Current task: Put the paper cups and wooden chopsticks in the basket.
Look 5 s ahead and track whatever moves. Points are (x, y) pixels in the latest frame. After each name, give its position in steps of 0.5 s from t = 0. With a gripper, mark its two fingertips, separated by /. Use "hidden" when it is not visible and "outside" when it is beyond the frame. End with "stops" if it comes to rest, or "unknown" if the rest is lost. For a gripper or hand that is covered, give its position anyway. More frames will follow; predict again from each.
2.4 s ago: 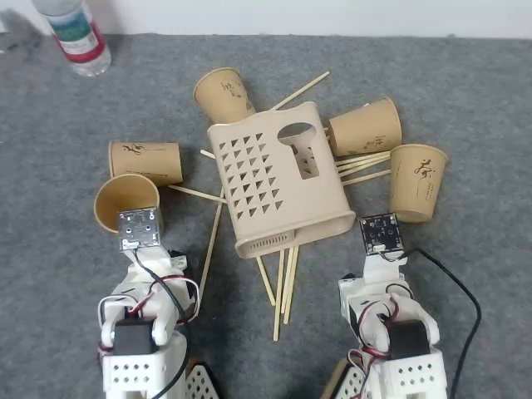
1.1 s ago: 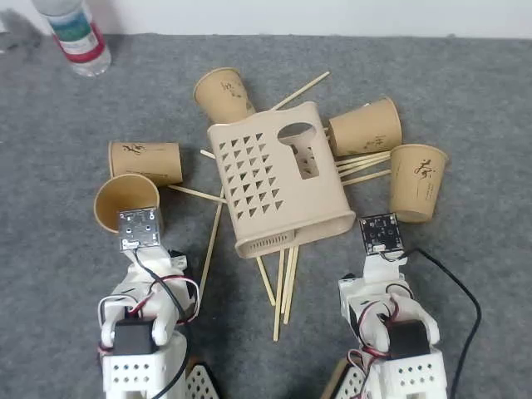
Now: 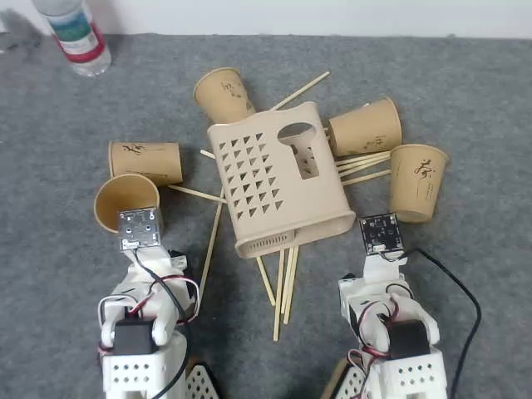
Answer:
beige perforated plastic basket: (280, 179) (280, 179) (280, 179) (280, 179) (280, 179) (280, 179) (280, 179) (280, 179) (279, 179) (285, 193) (294, 211)
right gripper: (352, 276)/(367, 274) (352, 271)/(368, 269) (366, 248)/(381, 248) (380, 226)/(395, 226) (363, 192)/(381, 190) (336, 159)/(359, 152) (309, 152)/(340, 139) (298, 151)/(329, 137) (302, 152)/(324, 141) (323, 150)/(343, 134) (347, 147)/(368, 123)

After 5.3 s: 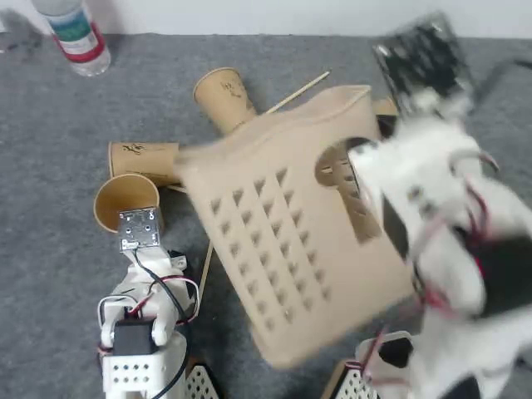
beige perforated plastic basket: (299, 221) (306, 230) (313, 240) (317, 246) (317, 249) (317, 251) (317, 252) (317, 251) (317, 250) (315, 238) (318, 231)
left gripper: (156, 258)/(172, 254) (156, 258)/(172, 254) (156, 258)/(172, 254) (157, 257)/(172, 253) (157, 254)/(172, 250) (158, 252)/(173, 248) (159, 245)/(173, 241) (116, 218)/(126, 216) (96, 218)/(132, 208) (152, 202)/(200, 201) (188, 188)/(236, 193)
right gripper: (362, 145)/(382, 117) (367, 167)/(385, 139) (372, 189)/(387, 161) (375, 202)/(389, 175) (374, 204)/(388, 177) (374, 205)/(387, 178) (374, 205)/(387, 179) (377, 208)/(390, 181) (377, 208)/(391, 180) (375, 196)/(390, 168) (373, 191)/(388, 165)

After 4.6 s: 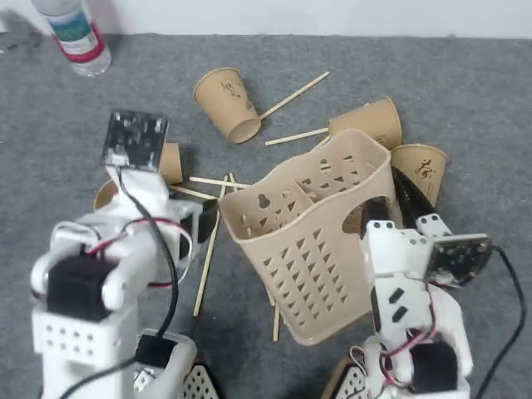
beige perforated plastic basket: (314, 234) (320, 230) (323, 229) stops
left gripper: (166, 198)/(216, 199) (193, 186)/(241, 191) (227, 186)/(270, 199) (250, 189)/(288, 209) (256, 192)/(280, 207) (256, 192)/(272, 202) (251, 187)/(267, 195) (248, 183)/(264, 190) (251, 183)/(268, 190) stops
right gripper: (375, 194)/(390, 165) (373, 191)/(388, 165) (372, 190)/(387, 166) (371, 190)/(387, 168) (371, 190)/(388, 169) (371, 190)/(391, 168) (371, 190)/(398, 167) stops

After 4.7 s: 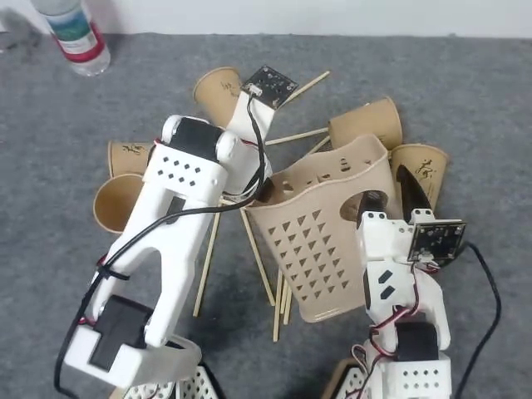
left gripper: (254, 183)/(272, 191) (254, 185)/(269, 193) (247, 180)/(261, 188) (240, 176)/(253, 183) (236, 171)/(253, 179) (241, 176)/(274, 190) (240, 194)/(274, 214) (240, 211)/(275, 239) (153, 214)/(199, 215) (99, 217)/(146, 199) (81, 234)/(123, 210)

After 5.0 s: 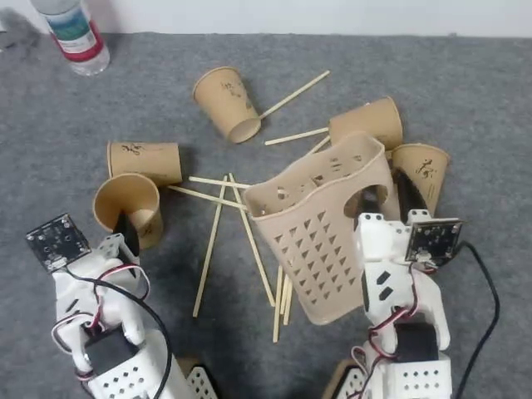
beige perforated plastic basket: (321, 225) (318, 226) (308, 193) (301, 190) (295, 188) stops
brown paper cup: (129, 210) (129, 210) (170, 238) stops
wooden chopstick: (260, 188) (260, 188) (258, 178) (255, 173) (252, 169) stops
left gripper: (81, 234)/(123, 210) (99, 225)/(145, 208) (127, 233)/(169, 227) stops
right gripper: (369, 187)/(398, 168) (365, 187)/(393, 168) (354, 180)/(398, 174) (352, 168)/(395, 162) (349, 155)/(392, 150) (345, 141)/(387, 137) (336, 136)/(377, 128) (323, 142)/(362, 132) (310, 147)/(349, 136) (314, 143)/(350, 129) (310, 145)/(344, 130)

